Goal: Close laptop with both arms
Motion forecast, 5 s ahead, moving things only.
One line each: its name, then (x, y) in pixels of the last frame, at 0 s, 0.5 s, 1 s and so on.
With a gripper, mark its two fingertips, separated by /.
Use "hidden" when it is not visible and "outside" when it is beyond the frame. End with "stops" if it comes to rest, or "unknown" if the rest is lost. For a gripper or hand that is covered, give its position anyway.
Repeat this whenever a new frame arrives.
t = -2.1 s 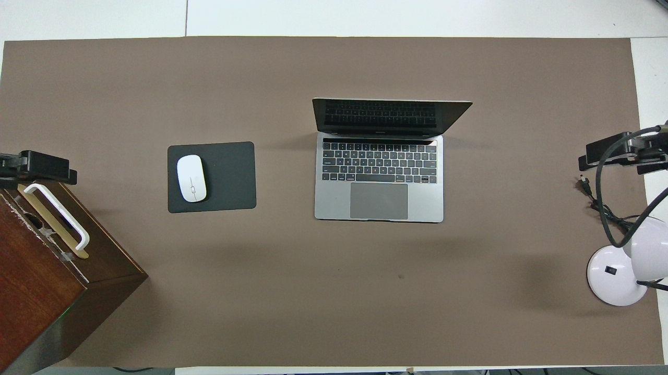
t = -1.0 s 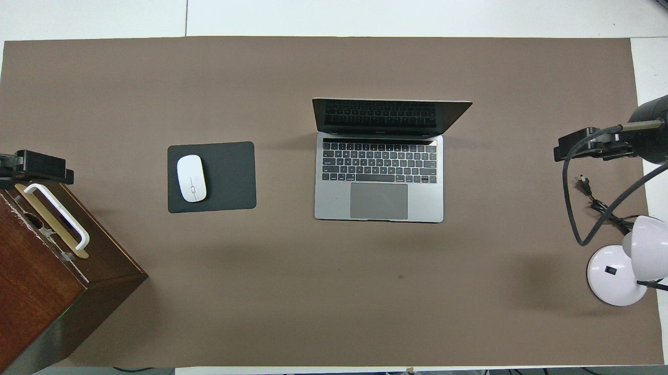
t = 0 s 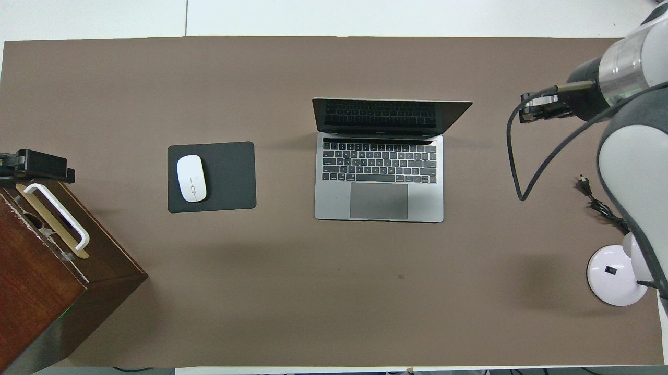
robot's left gripper: (67, 176)/(12, 182) (71, 176)/(16, 181) (68, 172)/(29, 177) (47, 160)/(46, 160) (53, 156)/(52, 156) (101, 143)/(101, 143) (169, 145)/(169, 145) (218, 158)/(218, 158) (264, 186)/(263, 186) (294, 189)/(294, 189) (312, 193)/(311, 193)
robot's right gripper: (526, 113)/(526, 113) (492, 80)/(492, 80) (476, 67)/(475, 67) (463, 63)/(462, 63) (451, 61)/(450, 61) (442, 68)/(442, 68) (430, 85)/(429, 85) (429, 88)/(429, 88) (429, 92)/(429, 92) stops

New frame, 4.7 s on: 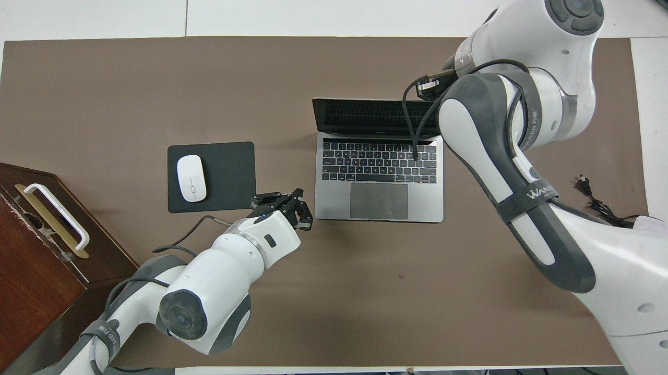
silver laptop: (383, 159) (383, 159) (383, 159) (383, 159) (383, 160) (383, 164) (383, 172) stops
robot's left gripper: (300, 190)/(300, 190) (318, 195)/(318, 195) (322, 197)/(321, 197) stops
robot's right gripper: (430, 95)/(429, 95) (430, 95)/(429, 95) (430, 96)/(429, 96) (430, 96)/(429, 96) (430, 96)/(429, 96) (430, 105)/(430, 105) (425, 129)/(425, 129) (425, 146)/(425, 146) (423, 157)/(423, 157) (423, 165)/(423, 165) (423, 172)/(423, 172)

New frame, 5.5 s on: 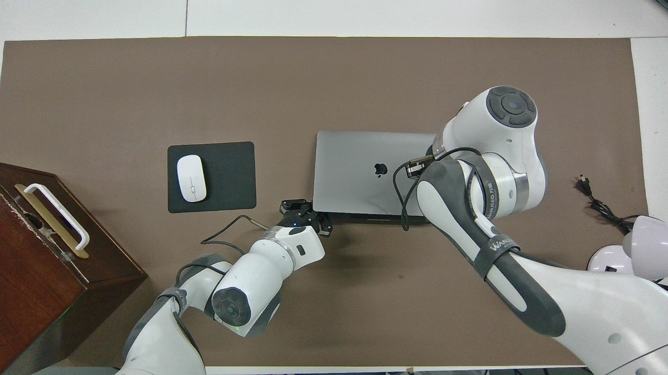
robot's left gripper: (322, 198)/(322, 198) (322, 198)/(322, 198) (322, 198)/(322, 198) (322, 198)/(322, 198) (321, 197)/(321, 196) (318, 204)/(318, 204) (308, 222)/(308, 222) (268, 238)/(268, 238) (201, 239)/(200, 238) (154, 231)/(113, 224) (106, 216)/(53, 216)
robot's right gripper: (423, 176)/(422, 176) (419, 178)/(419, 178) (422, 172)/(421, 172) (434, 164)/(434, 164) (470, 165)/(470, 165) (511, 174)/(511, 174) (553, 186)/(520, 190) (588, 181)/(534, 188) (616, 175)/(560, 182) stops

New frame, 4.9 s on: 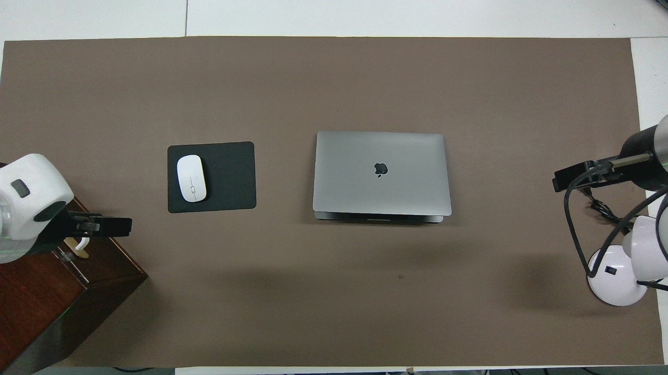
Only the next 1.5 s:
robot's left gripper: (126, 223)/(74, 220) (74, 199)/(17, 202) (75, 184)/(20, 188) (77, 182)/(21, 186)

